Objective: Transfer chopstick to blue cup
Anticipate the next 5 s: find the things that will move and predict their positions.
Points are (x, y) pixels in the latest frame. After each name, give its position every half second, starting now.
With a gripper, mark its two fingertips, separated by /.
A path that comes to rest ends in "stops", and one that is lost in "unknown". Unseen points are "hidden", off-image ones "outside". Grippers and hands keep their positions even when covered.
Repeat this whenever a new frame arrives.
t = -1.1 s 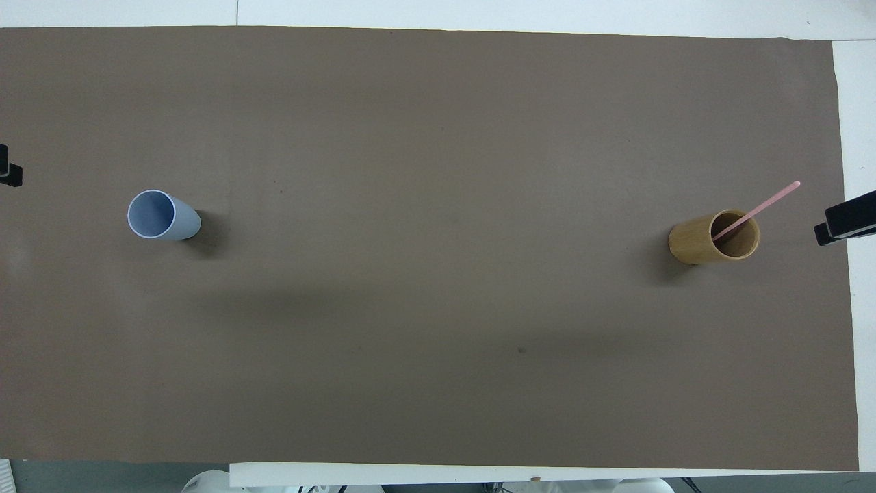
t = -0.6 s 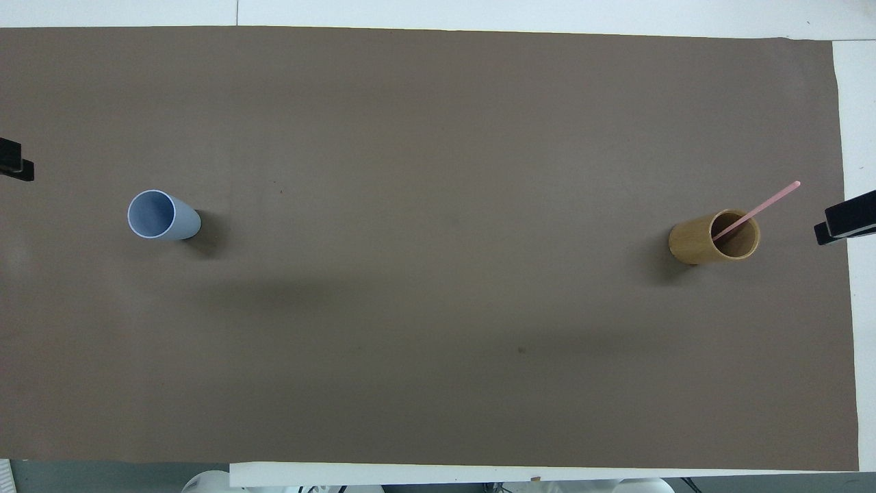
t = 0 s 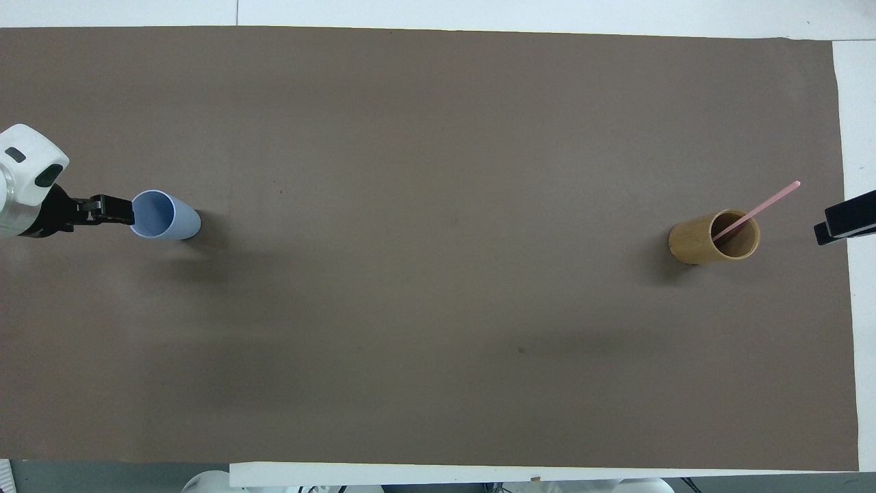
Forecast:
blue cup: (163, 215) (164, 214) (244, 208) (394, 215) (423, 237) stops
robot's left gripper: (123, 216)/(64, 223) (147, 219)/(117, 228) (203, 196)/(200, 197) (390, 224)/(387, 225) (407, 222)/(383, 231) (273, 169)/(205, 197) (34, 160)/outside (52, 172)/outside (45, 174)/outside stops
robot's right gripper: outside/(822, 234) outside/(822, 234) outside/(822, 234) outside/(822, 235) outside/(822, 234) outside/(816, 231) (817, 210)/(753, 220) (796, 193)/(737, 200) (795, 193)/(744, 197) (785, 204)/(748, 206) (766, 201)/(755, 202)

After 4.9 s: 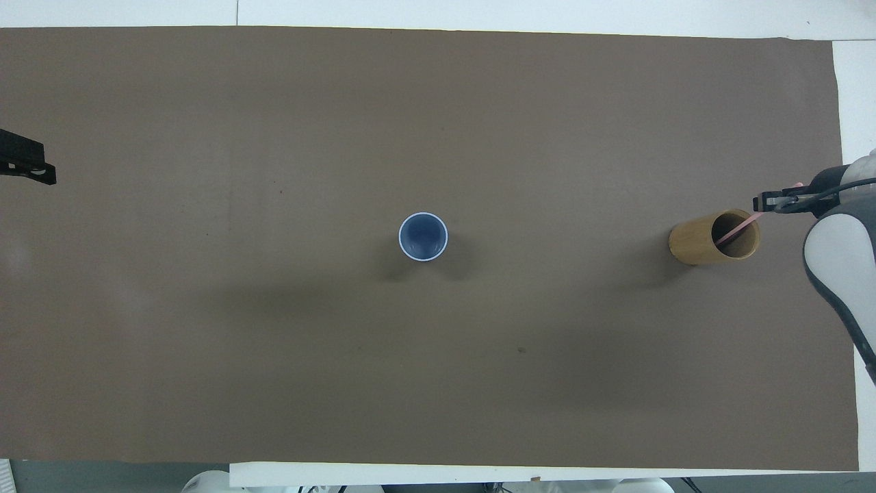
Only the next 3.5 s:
pink chopstick: (751, 219) (782, 208) (799, 169) (545, 171) hidden hidden hidden (424, 210)
robot's right gripper: (767, 204)/(753, 204) (785, 188)/(779, 189) (827, 146)/(819, 148) (535, 143)/(527, 143) (429, 163)/(422, 164) (430, 176)/(423, 176) (457, 189)/(418, 191) (637, 150)/(563, 142)

